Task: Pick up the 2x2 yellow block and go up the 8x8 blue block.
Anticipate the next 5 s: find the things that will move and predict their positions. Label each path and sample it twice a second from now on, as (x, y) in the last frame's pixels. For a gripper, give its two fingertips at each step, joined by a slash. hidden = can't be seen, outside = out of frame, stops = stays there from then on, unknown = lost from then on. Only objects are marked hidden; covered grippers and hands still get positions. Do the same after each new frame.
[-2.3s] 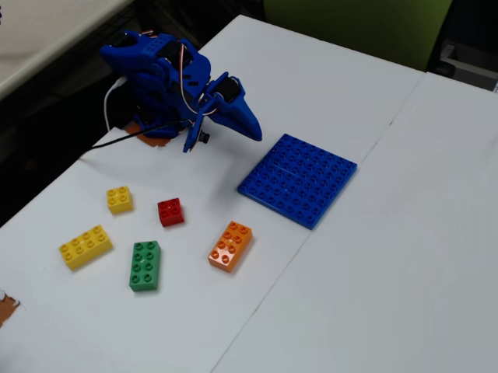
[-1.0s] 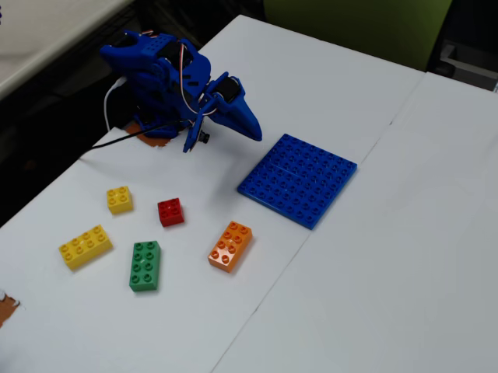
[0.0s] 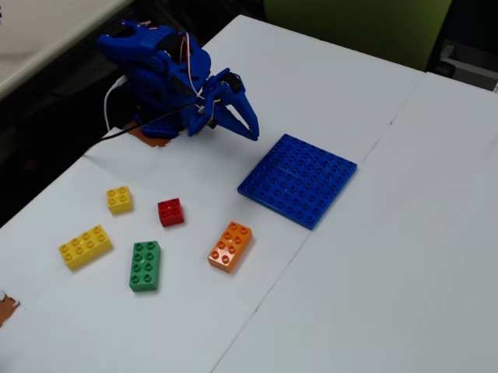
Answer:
blue robot gripper: (255, 141)/(258, 138) (214, 146)/(218, 143) (173, 151)/(178, 149) (133, 164)/(141, 161) (106, 180)/(121, 176) (103, 187)/(123, 183) (107, 196)/(133, 190) (105, 200)/(131, 196) (107, 202)/(134, 197) (111, 201)/(137, 195) (115, 199)/(140, 193)

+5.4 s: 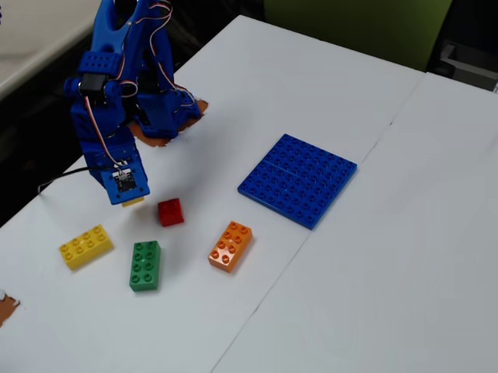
small yellow 2x2 block: (131, 194) (157, 151) (211, 135) (266, 130) (297, 140) (298, 137) (301, 136) stops
blue robot gripper: (118, 198)/(142, 191) (144, 159)/(170, 147) (199, 146)/(221, 131) (256, 144)/(273, 124) (288, 153)/(304, 133) (289, 150)/(305, 130) (292, 149)/(308, 129) stops

